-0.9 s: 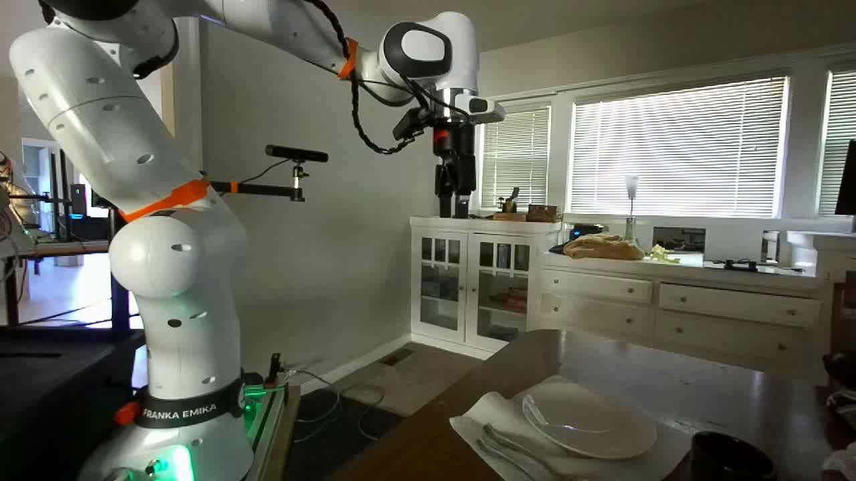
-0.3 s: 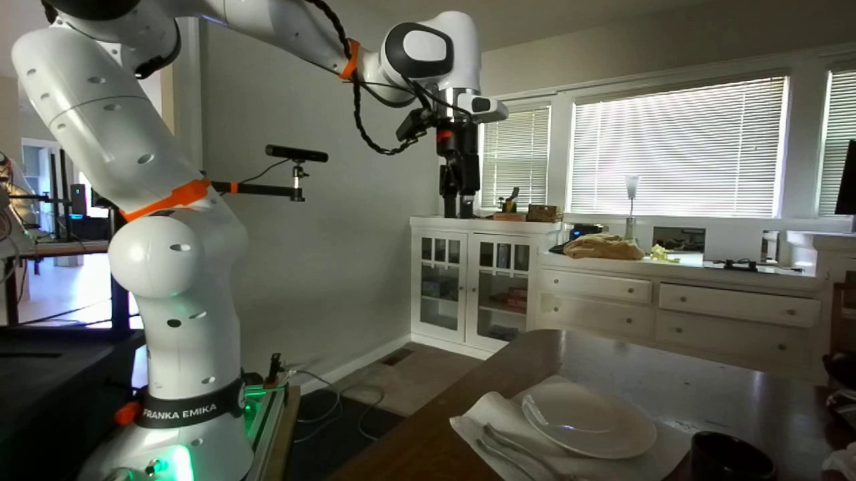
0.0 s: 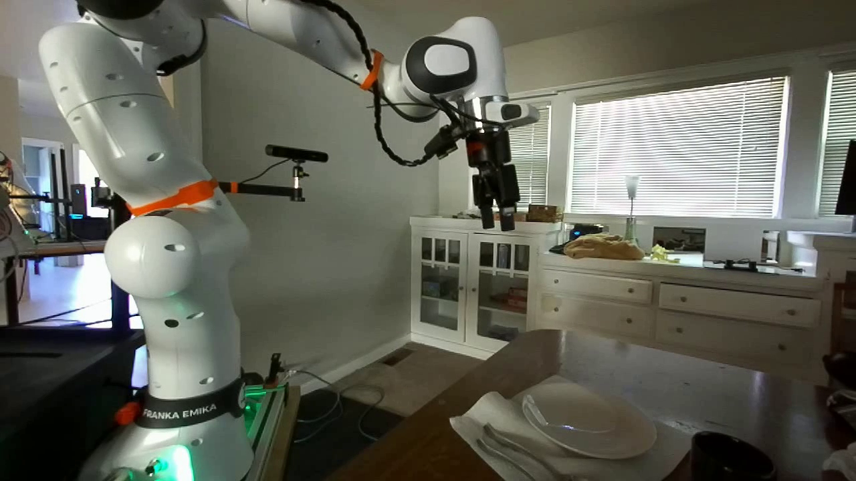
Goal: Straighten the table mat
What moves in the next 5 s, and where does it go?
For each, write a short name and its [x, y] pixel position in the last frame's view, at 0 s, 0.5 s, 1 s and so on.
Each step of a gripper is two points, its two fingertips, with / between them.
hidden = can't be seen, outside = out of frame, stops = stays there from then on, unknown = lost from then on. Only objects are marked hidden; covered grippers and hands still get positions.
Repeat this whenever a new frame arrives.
gripper: [507, 230]/[488, 229] [570, 273]/[537, 268] [600, 306]/[560, 298] [605, 308]/[565, 300] [633, 348]/[593, 335] [631, 377]/[612, 368] [619, 389]/[619, 389] [615, 405]/[615, 404] [616, 407]/[616, 407] [623, 408]/[623, 408] [636, 416]/[636, 416]

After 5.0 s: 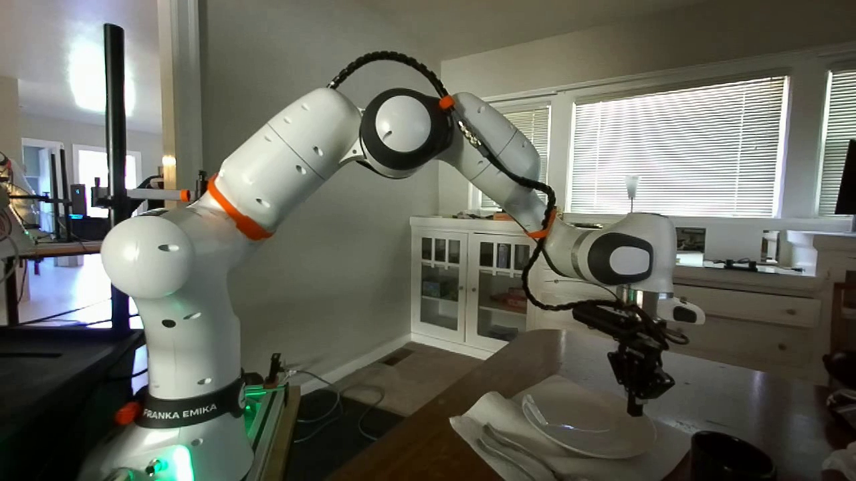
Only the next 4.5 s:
long silver fork: [530, 456] [531, 456] [534, 456] [539, 456] [545, 457] [552, 457] stops
short silver fork: [514, 465] [515, 465] [519, 466] [524, 467] [532, 468] [540, 470] stops
gripper: [636, 416]/[636, 416] [639, 417]/[639, 417] [636, 412]/[636, 411] [628, 404]/[628, 404] [622, 400]/[621, 400] [615, 396]/[615, 395] [610, 392]/[609, 392] [623, 372]/[621, 371] [622, 340]/[602, 333] [598, 310]/[586, 305]

